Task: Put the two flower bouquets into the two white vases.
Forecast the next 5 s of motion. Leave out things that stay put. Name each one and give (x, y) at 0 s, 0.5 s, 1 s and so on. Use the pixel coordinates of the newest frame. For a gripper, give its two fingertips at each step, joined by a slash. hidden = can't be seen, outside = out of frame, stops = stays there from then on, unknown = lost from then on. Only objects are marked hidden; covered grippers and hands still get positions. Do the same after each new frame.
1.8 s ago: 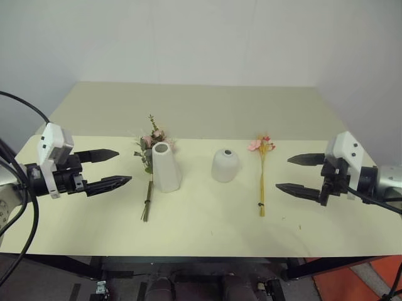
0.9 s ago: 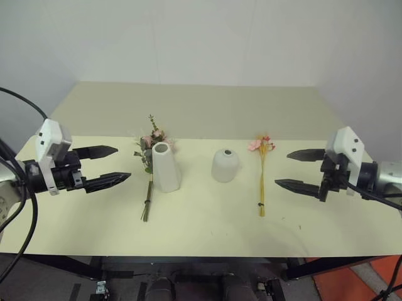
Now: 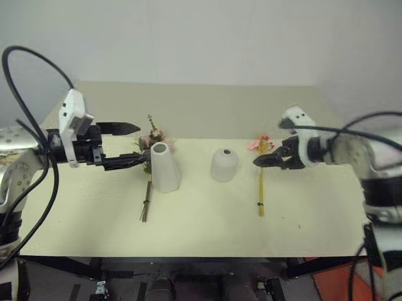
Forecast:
yellow wheat bouquet with pink and red flowers: (262, 171) (261, 170) (260, 162) (258, 106) (247, 58) (235, 66) (237, 69) (237, 73) (236, 78) stops
left gripper: (141, 129)/(151, 157) (145, 132)/(153, 162) (147, 135)/(154, 166) (148, 134)/(152, 164) (150, 133)/(153, 162) (149, 135)/(152, 163) (149, 136)/(152, 164) (148, 136)/(151, 164) stops
right gripper: (257, 159)/(252, 162) (256, 160)/(253, 163) (257, 157)/(255, 159) (257, 115)/(255, 117) (241, 75)/(239, 77) (230, 86)/(228, 88) (231, 89)/(229, 91) (231, 95)/(229, 97) (229, 105)/(227, 106) stops

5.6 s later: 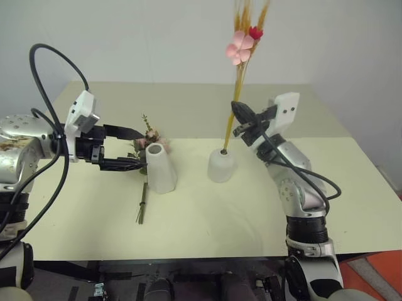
yellow wheat bouquet with pink and red flowers: (241, 76) (237, 77) (236, 75) (233, 87) (228, 101) (223, 104) (225, 104) stops
pink rose bouquet with green leaves: (147, 164) (147, 164) (147, 164) (147, 164) (147, 164) (147, 164) (149, 164) (147, 160) (133, 117) (121, 42) (170, 38)
left gripper: (144, 136)/(148, 164) (144, 136)/(148, 164) (144, 136)/(148, 164) (144, 136)/(148, 164) (142, 136)/(145, 163) (125, 145)/(133, 168) (127, 162)/(143, 177) (138, 179)/(145, 185) (126, 157)/(128, 159) (119, 94)/(120, 97) (163, 92)/(165, 94)
right gripper: (233, 101)/(231, 103) (232, 102)/(229, 103) (231, 100)/(228, 102) (228, 110)/(226, 112) (228, 119)/(224, 122) (255, 128)/(237, 141) (261, 136)/(247, 161) (259, 140)/(250, 169) (258, 143)/(251, 173) (255, 144)/(250, 174) (257, 142)/(247, 171)

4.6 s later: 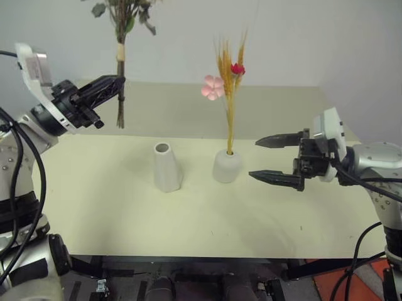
pink rose bouquet with green leaves: (122, 25) (171, 43) (177, 66) (176, 76) (172, 78) (169, 76) (168, 77) (169, 77) (179, 78) (183, 78) (185, 77)
left gripper: (123, 77)/(125, 80) (164, 96)/(165, 99) (167, 118)/(169, 121) (167, 129)/(169, 132) (165, 131)/(167, 133) (165, 128)/(167, 131) (167, 129)/(169, 132) (166, 128)/(168, 130) (165, 131)/(173, 138) (161, 119)/(174, 130) (168, 117)/(180, 129)
right gripper: (255, 144)/(249, 173) (257, 141)/(247, 171) (258, 139)/(247, 168) (260, 136)/(247, 164) (260, 134)/(247, 162) (259, 133)/(245, 161) (259, 132)/(245, 159) (258, 129)/(244, 156) (258, 127)/(242, 154) (256, 128)/(240, 155) (254, 130)/(239, 156)

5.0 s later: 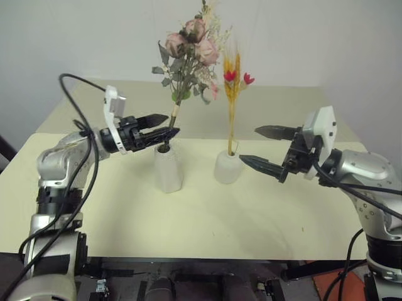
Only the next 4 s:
pink rose bouquet with green leaves: (185, 77) (184, 74) (184, 71) (172, 66) (172, 78) (170, 87) (165, 100) (161, 104) (161, 104)
left gripper: (168, 117)/(180, 129) (173, 114)/(181, 122) (178, 112)/(182, 115) (171, 111)/(175, 114) (171, 122)/(176, 124) (169, 129)/(173, 131) (155, 127)/(169, 139) (129, 140)/(140, 158) (117, 140)/(129, 162)
right gripper: (254, 130)/(239, 156) (256, 130)/(239, 157) (257, 131)/(239, 157) (257, 132)/(240, 157) (257, 130)/(241, 156) (257, 130)/(241, 156) (257, 131)/(241, 157) (260, 133)/(244, 158) (269, 139)/(253, 162)

